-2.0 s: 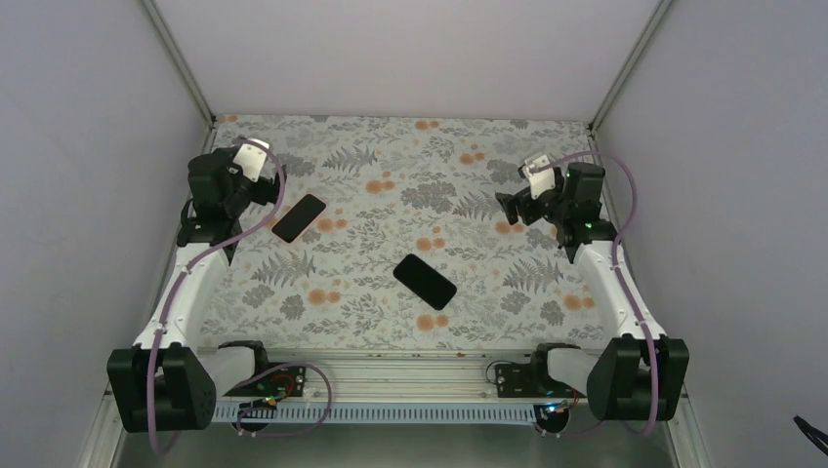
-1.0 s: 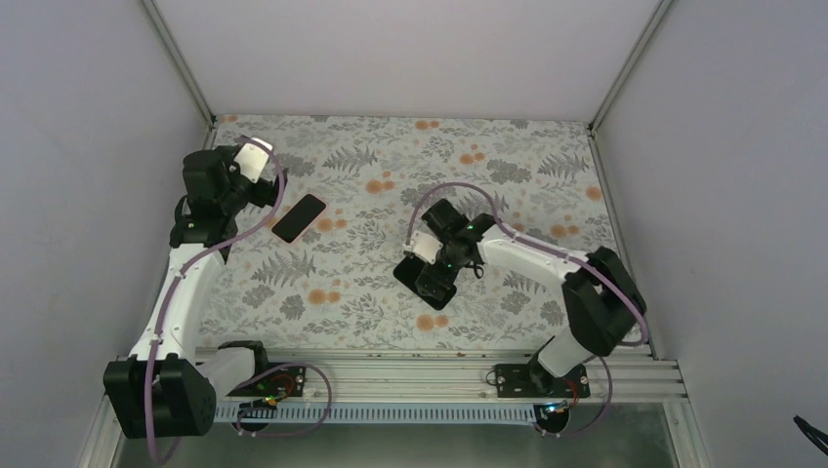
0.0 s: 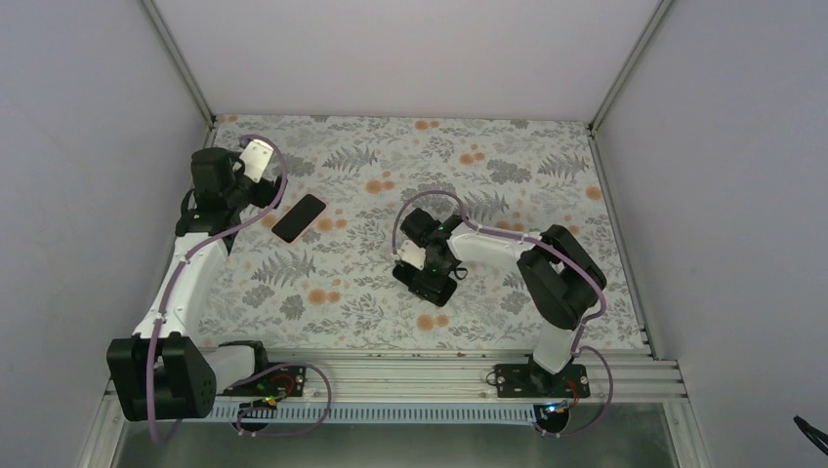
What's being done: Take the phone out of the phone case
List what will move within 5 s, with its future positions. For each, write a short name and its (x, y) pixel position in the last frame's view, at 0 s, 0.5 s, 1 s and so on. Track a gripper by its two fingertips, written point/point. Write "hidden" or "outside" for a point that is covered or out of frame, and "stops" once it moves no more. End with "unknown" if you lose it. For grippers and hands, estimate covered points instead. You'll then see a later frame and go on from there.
black phone: (424, 282) (424, 283) (418, 273) (405, 235) (390, 213) (384, 210) (381, 208) (378, 208) (368, 207) (372, 217) (375, 216)
black phone case: (424, 282) (424, 283) (418, 273) (405, 235) (390, 213) (384, 210) (381, 208) (378, 208) (368, 207) (372, 217) (375, 216)
robot's left gripper: (242, 155)/(283, 174) (249, 158)/(288, 179) (282, 171)/(311, 196) (332, 196)/(348, 215) (351, 201)/(361, 212) (360, 205)/(365, 209) (363, 202)/(365, 204) (362, 207)/(363, 207) (347, 203)/(348, 205) (351, 214)/(351, 217) (355, 211)/(355, 214)
robot's right gripper: (422, 297)/(438, 265) (421, 297)/(434, 267) (420, 288)/(430, 261) (404, 246)/(417, 216) (388, 228)/(401, 198) (381, 223)/(394, 193) (378, 224)/(391, 194) (374, 230)/(388, 190) (415, 234)/(425, 195) (416, 229)/(426, 196) (412, 226)/(422, 195)

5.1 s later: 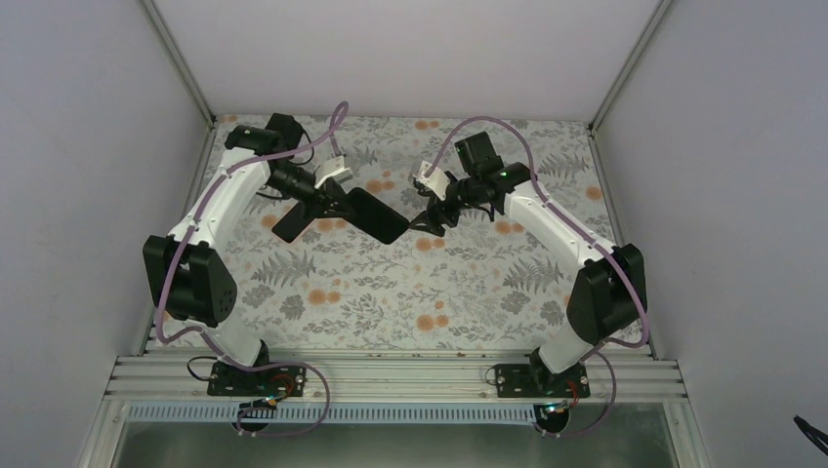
robot's left gripper: (355, 211)/(355, 214) (354, 208)/(355, 211) (357, 212)/(357, 215) (361, 217)/(361, 220) (362, 218)/(362, 220) (363, 217)/(363, 220) (363, 218)/(363, 221) (364, 217)/(363, 220) (368, 219)/(368, 222) (371, 219)/(371, 223) (376, 202)/(376, 205)
robot's right gripper: (411, 225)/(421, 194) (411, 220)/(422, 191) (413, 218)/(425, 190) (417, 219)/(429, 190) (426, 242)/(433, 212) (418, 240)/(425, 212) (418, 243)/(423, 216) (416, 242)/(421, 216) (417, 238)/(424, 214) (417, 231)/(425, 208) (400, 230)/(402, 206)

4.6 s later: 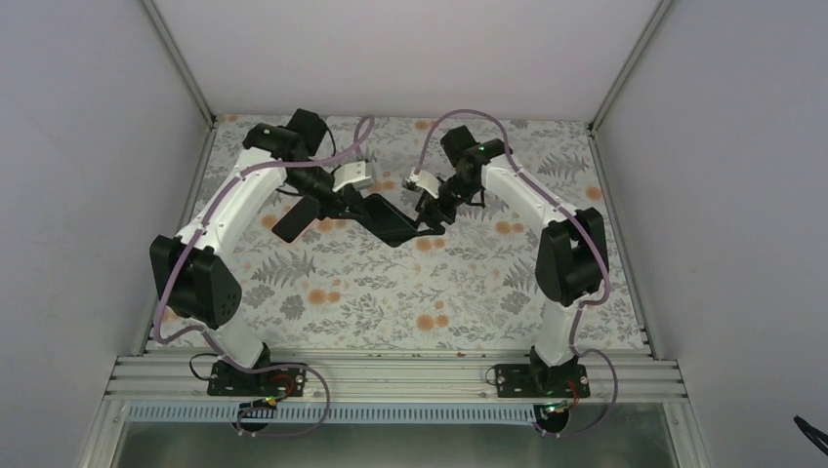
black phone: (386, 219) (386, 209) (385, 201) (382, 196) (380, 190) (376, 187) (385, 154) (409, 101) (424, 81) (427, 78) (430, 74)
black phone case: (386, 219) (386, 209) (385, 201) (382, 196) (380, 190) (376, 187) (385, 154) (409, 101) (424, 81) (427, 78) (430, 74)
robot's left gripper: (370, 214)/(370, 218) (376, 200)/(376, 203) (371, 186)/(371, 188) (370, 185)/(371, 188) (372, 177)/(372, 179) (374, 150)/(378, 183) (351, 130)/(366, 173) (372, 116)/(395, 161) (396, 98)/(421, 140) (408, 90)/(435, 130) (406, 88)/(436, 127)
robot's right gripper: (411, 234)/(416, 211) (397, 223)/(396, 199) (389, 207)/(384, 187) (385, 207)/(380, 189) (387, 199)/(387, 197) (380, 202)/(380, 201) (390, 174)/(390, 172) (417, 111)/(419, 110) (427, 95)/(429, 94) stops

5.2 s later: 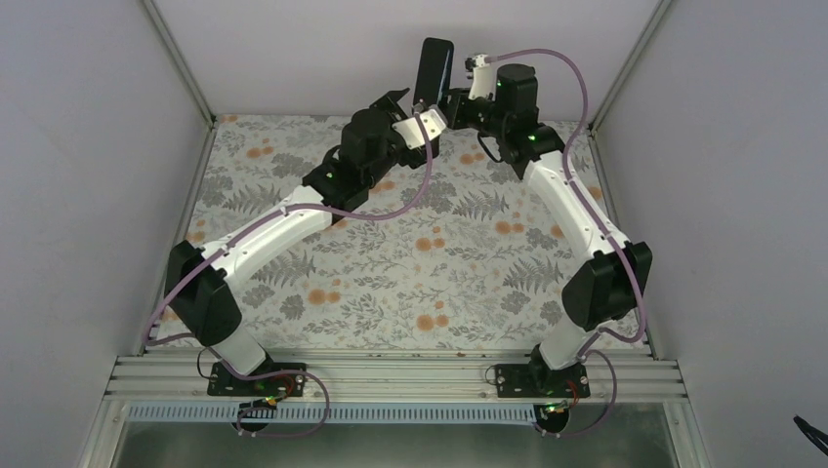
robot's left gripper: (408, 91)/(438, 131) (407, 90)/(437, 130) (393, 82)/(429, 116) (408, 92)/(441, 129) (405, 90)/(439, 125) (399, 80)/(435, 109) (397, 78)/(430, 100) (413, 88)/(431, 99) (425, 93)/(431, 96) (426, 95)/(428, 96) (419, 104)/(421, 105)

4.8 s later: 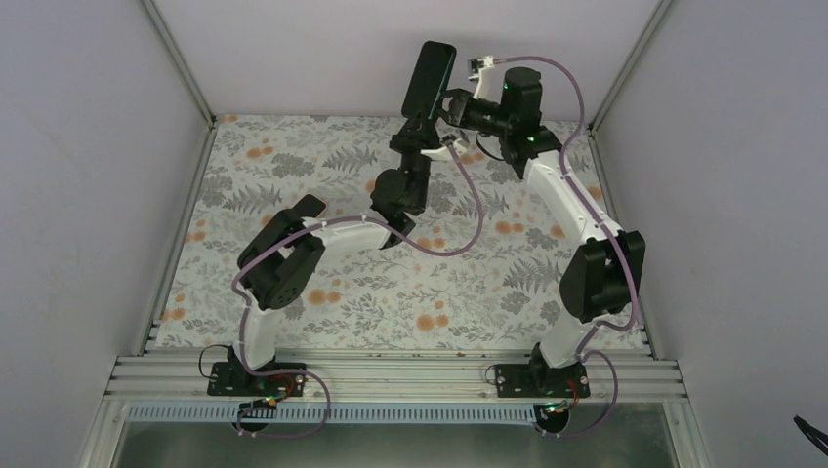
black phone: (430, 81) (412, 97) (363, 136) (357, 177) (365, 209) (380, 217) stops
black phone case: (430, 81) (453, 97) (464, 126) (475, 194) (491, 203) (504, 209) stops
robot's left gripper: (422, 103)/(424, 104) (405, 99)/(406, 101) (360, 148)/(361, 150) (355, 187)/(356, 189) (364, 214)/(364, 215) (388, 219)/(386, 256) (344, 160)/(360, 201) (263, 185)/(287, 215) (258, 189)/(283, 216) (274, 193)/(299, 219) (286, 199)/(309, 218)
robot's right gripper: (430, 97)/(431, 98) (456, 103)/(458, 103) (469, 141)/(472, 141) (480, 205)/(482, 205) (499, 214)/(501, 214) (529, 220)/(554, 216) (526, 184)/(563, 160) (476, 222)/(506, 196) (474, 223)/(505, 196) stops

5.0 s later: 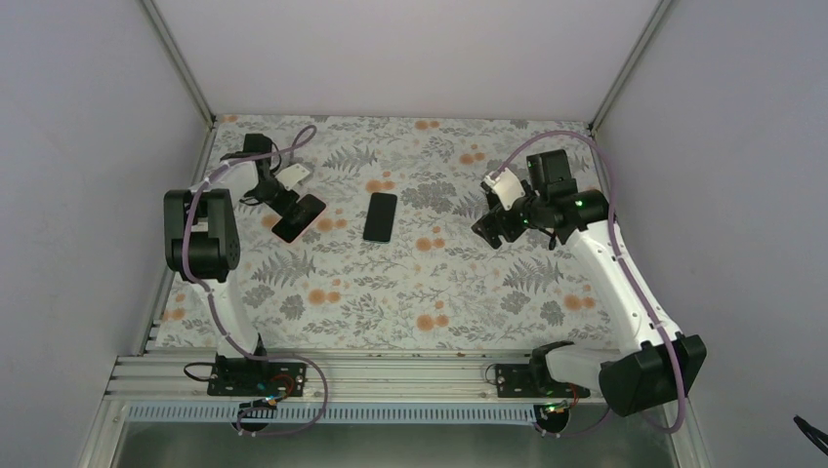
phone in pink case: (299, 217) (302, 219) (305, 221) (328, 219) (372, 219) (406, 217) (425, 206) (433, 199) (438, 196) (440, 197) (446, 196)
robot's left gripper: (284, 198)/(308, 216) (295, 211)/(316, 227) (298, 211)/(317, 228) (310, 216)/(326, 236) (376, 206)/(385, 235) (415, 202)/(420, 234) (426, 191)/(430, 224) (436, 188)/(439, 220) (441, 184)/(445, 216) (446, 177)/(450, 215) (446, 184)/(446, 229)
robot's right gripper: (474, 228)/(504, 202) (471, 230)/(500, 205) (470, 230)/(499, 205) (470, 230)/(499, 205) (472, 232)/(494, 212) (463, 231)/(472, 209) (460, 223)/(464, 203) (457, 210)/(459, 197) (458, 205)/(459, 197) (458, 204)/(459, 202) (462, 205)/(463, 203)

